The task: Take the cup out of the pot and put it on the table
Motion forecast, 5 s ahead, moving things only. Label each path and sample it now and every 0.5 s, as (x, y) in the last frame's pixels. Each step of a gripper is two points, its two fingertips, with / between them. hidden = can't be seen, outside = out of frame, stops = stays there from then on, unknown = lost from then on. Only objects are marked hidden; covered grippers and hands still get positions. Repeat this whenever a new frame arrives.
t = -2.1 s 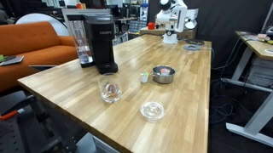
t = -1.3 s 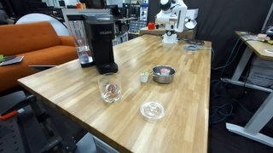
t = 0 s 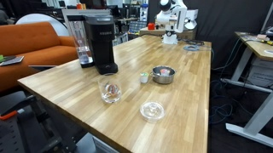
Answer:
gripper: outside outside outside (130, 1)/(124, 3) (130, 1)/(124, 4) (149, 7)/(142, 8) (163, 24)/(155, 24) (163, 23)/(155, 23) (169, 27)/(161, 26) (170, 45)/(164, 41) (171, 44)/(165, 40)

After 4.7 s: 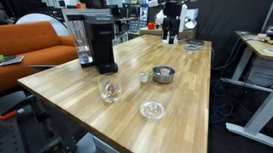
gripper: (171, 44)/(165, 40) (171, 45)/(165, 41) (169, 57)/(163, 53) (166, 68)/(161, 63) (168, 71)/(164, 65) (174, 74)/(169, 68) (171, 71)/(166, 66) (172, 72)/(167, 67) (171, 72)/(167, 66) (170, 70)/(165, 65) (170, 69)/(166, 63)

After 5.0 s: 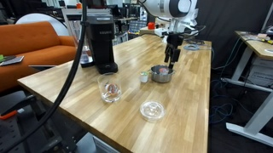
gripper: (170, 69)/(166, 63) (171, 66)/(167, 60) (169, 69)/(165, 63) (166, 68)/(163, 62) (165, 69)/(162, 63) (165, 70)/(161, 64) (162, 72)/(159, 66) (165, 74)/(162, 68) stops

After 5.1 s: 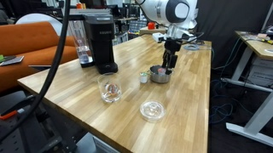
white coffee pod cup with red lid: (162, 72) (162, 72) (162, 72) (162, 72) (162, 72) (163, 71) (161, 66) (153, 63) (146, 60) (130, 65) (121, 67)
gripper: (167, 75)/(163, 68) (166, 74)/(162, 68) (164, 74)/(160, 68) (164, 76)/(160, 70) (163, 77)/(161, 73) (164, 75)/(162, 72) (163, 68)/(161, 65) (152, 65)/(150, 62) (146, 61)/(145, 59) (131, 66)/(131, 64) (121, 68)/(121, 66)

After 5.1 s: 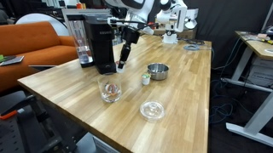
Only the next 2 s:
white coffee pod cup with red lid: (120, 67) (121, 71) (124, 79) stops
gripper: (120, 69)/(120, 66) (120, 74)/(121, 71) (124, 81)/(124, 78) (127, 78)/(128, 72) (127, 77)/(128, 71)

